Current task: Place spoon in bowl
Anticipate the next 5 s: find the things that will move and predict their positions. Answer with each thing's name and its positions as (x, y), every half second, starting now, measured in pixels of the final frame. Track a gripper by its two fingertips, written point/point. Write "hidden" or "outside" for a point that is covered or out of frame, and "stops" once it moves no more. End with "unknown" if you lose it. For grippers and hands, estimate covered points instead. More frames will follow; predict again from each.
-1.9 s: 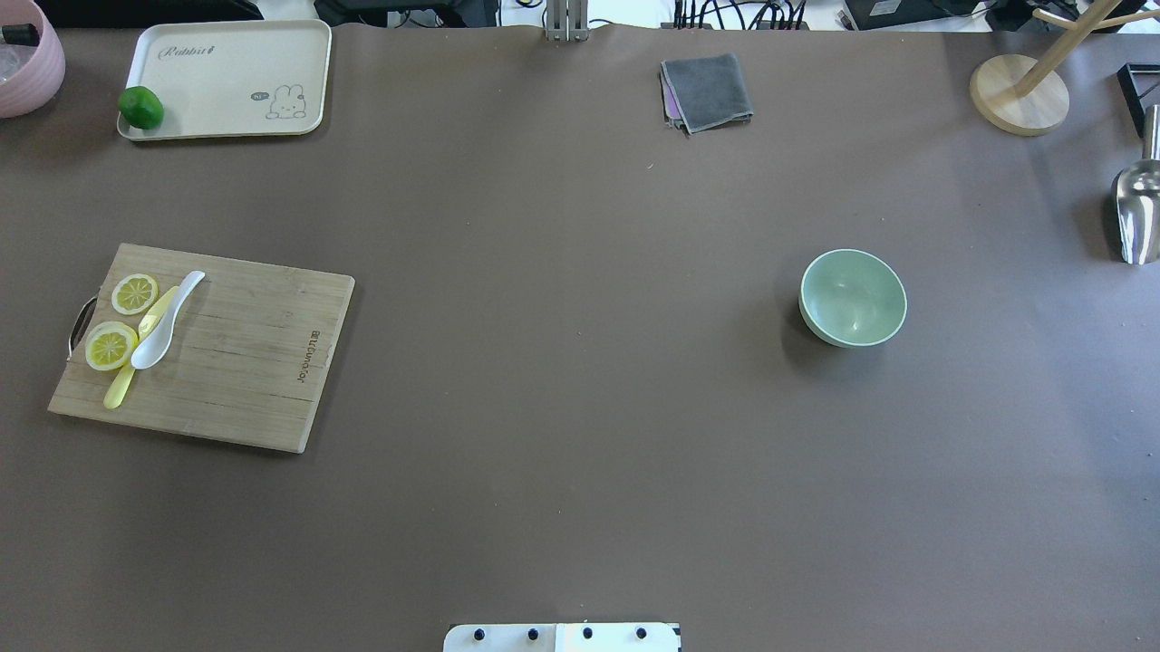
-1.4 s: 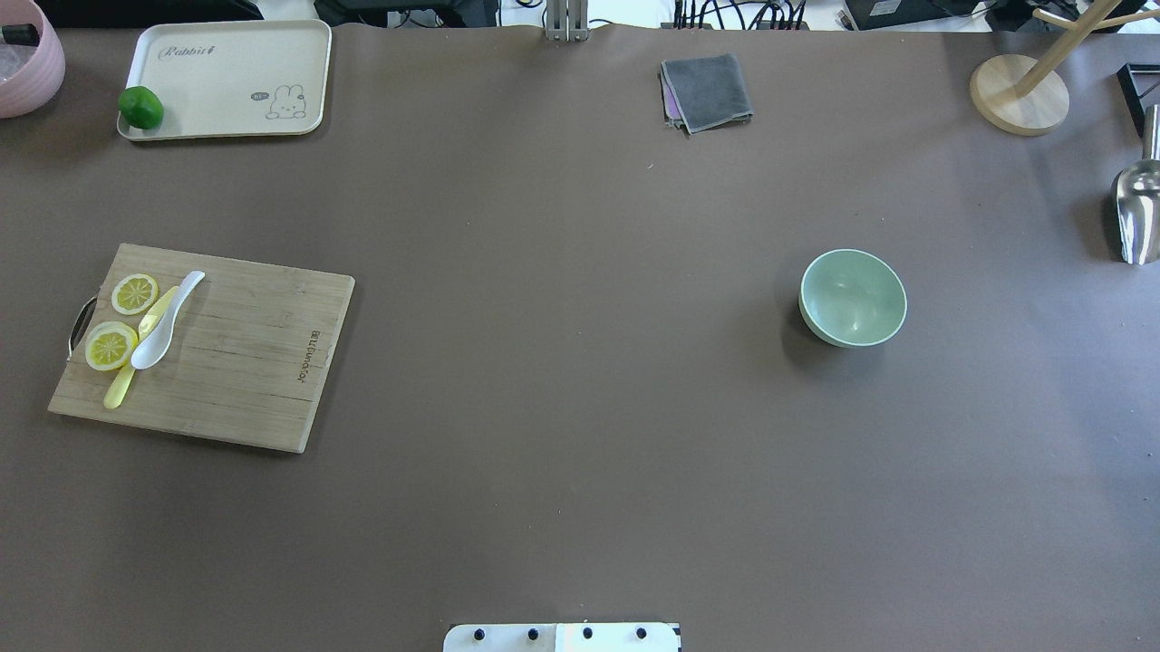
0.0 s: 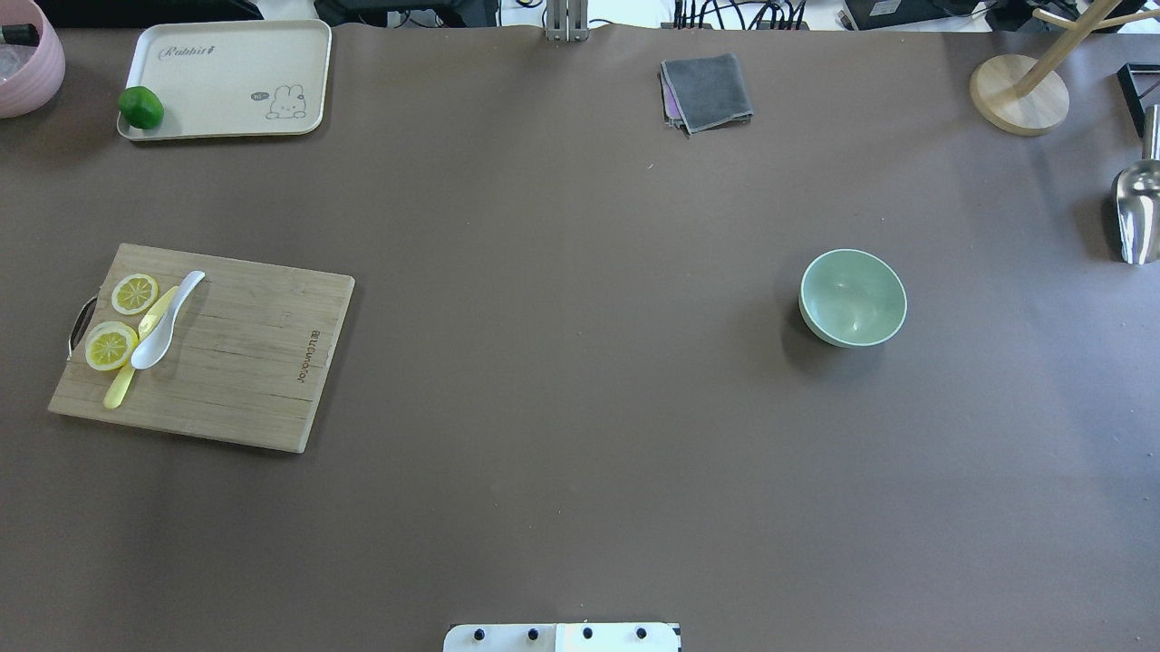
light green bowl: (854, 299) (854, 299) (854, 299) (850, 300) (844, 303) (837, 306) (799, 302) (732, 292) (666, 293) (601, 319) (536, 344)
robot's right gripper: outside (1123, 247)/outside (937, 249)/(1005, 248) (869, 284)/(932, 283) (866, 310)/(928, 308) (866, 316)/(902, 316) (853, 311)/(857, 311) (787, 296)/(791, 296) (690, 310)/(694, 311) (603, 331)/(606, 331) (578, 357)/(582, 357)

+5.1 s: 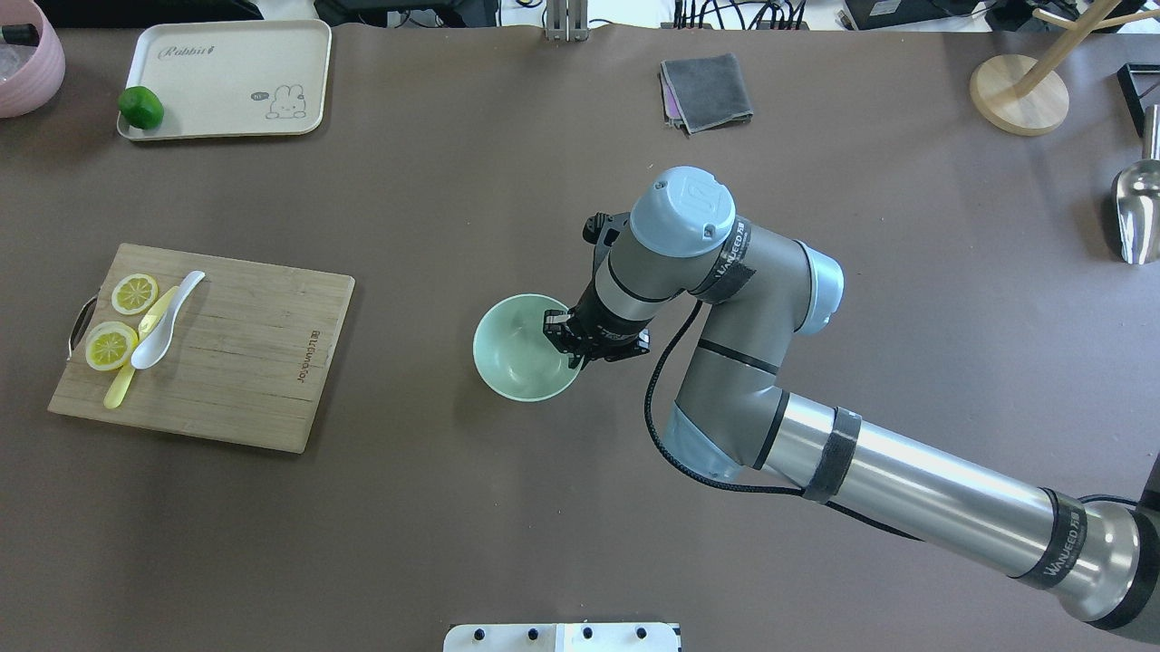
robot's left gripper: outside outside outside (61, 187)/(129, 190) (124, 223)/(185, 235) (144, 262)/(203, 277) (148, 283)/(194, 296) (153, 295)/(188, 304) (163, 301)/(194, 310) (167, 304)/(193, 311) (172, 305)/(189, 310)
robot's right gripper: (577, 359)/(581, 360) (567, 360)/(595, 365) (577, 312)/(639, 327) (638, 275)/(699, 291) (691, 259)/(751, 276) (700, 258)/(759, 275) stops

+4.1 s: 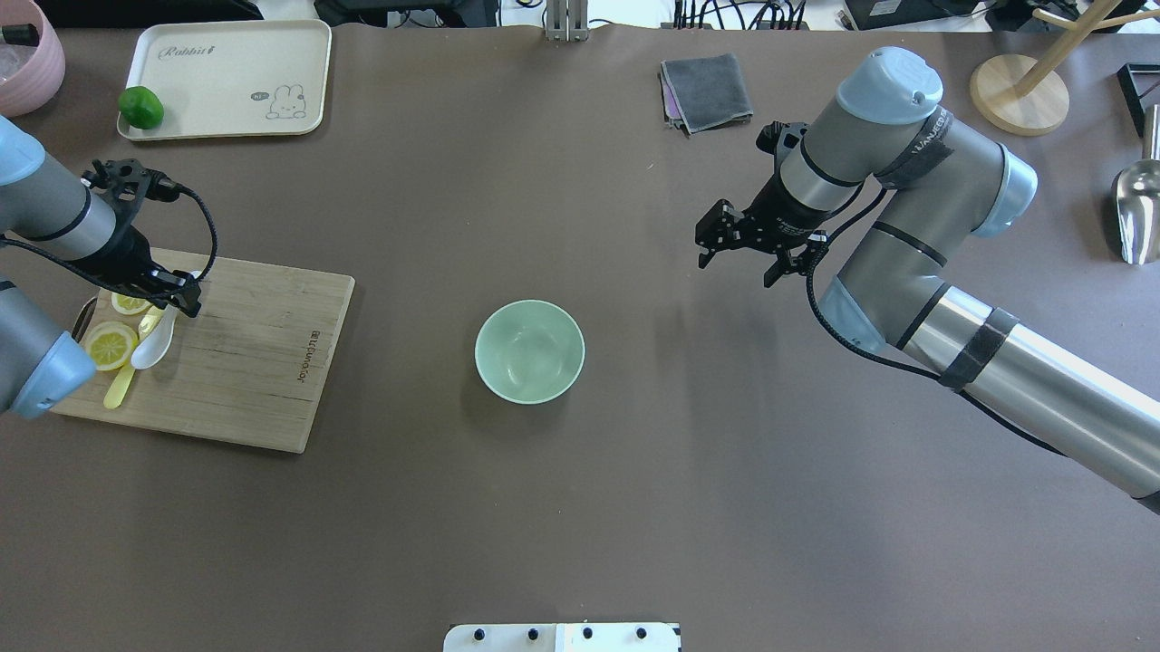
white soup spoon: (163, 326) (165, 327) (166, 327) (185, 321) (220, 308) (292, 290) (383, 273) (466, 264) (517, 318) (520, 345) (520, 346)
robot's left gripper: (164, 302)/(194, 310) (168, 304)/(193, 311) (172, 305)/(189, 310) (179, 305)/(190, 308) (216, 290)/(227, 292) (293, 258)/(304, 257) (376, 254)/(386, 249) (455, 239)/(464, 231) (498, 292)/(507, 285) (504, 321)/(513, 315) (487, 327)/(515, 308)
robot's right gripper: (704, 263)/(763, 280) (705, 265)/(764, 281) (705, 264)/(764, 280) (706, 259)/(765, 276) (710, 245)/(769, 263) (720, 229)/(780, 249) stops

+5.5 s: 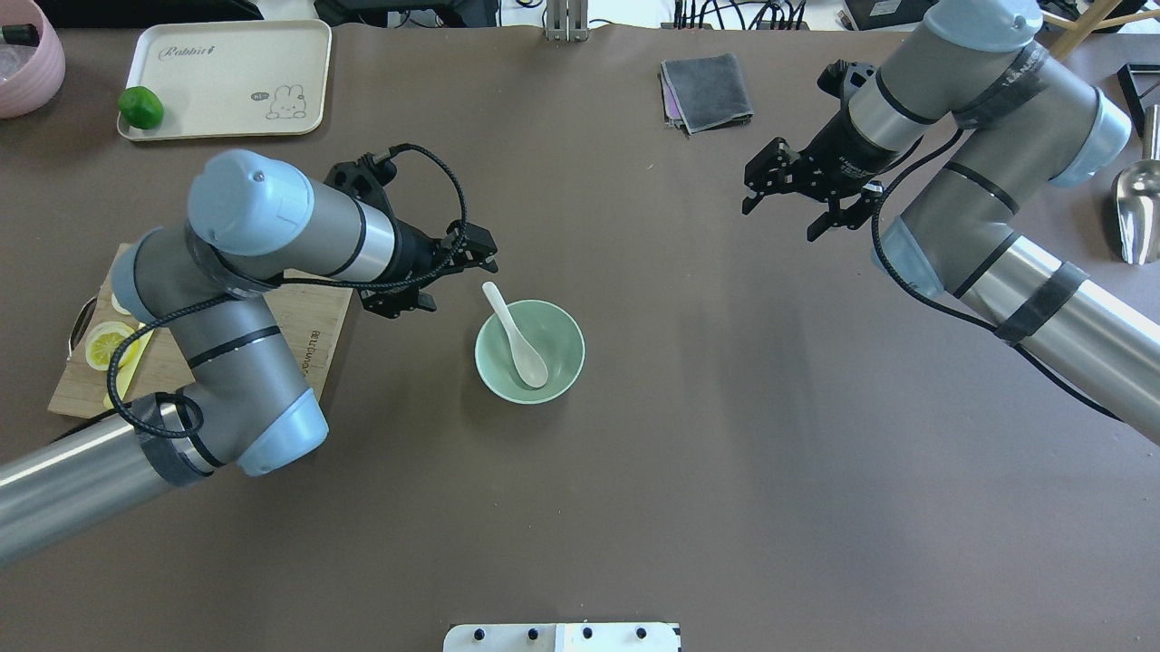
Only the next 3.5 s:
robot's left gripper: (431, 301)/(488, 267) (266, 229)/(340, 214) (33, 168)/(121, 175) outside outside stops
robot's right gripper: (748, 210)/(807, 233) (839, 178)/(897, 200) (997, 216)/(1058, 221) (1128, 252)/outside outside outside stops

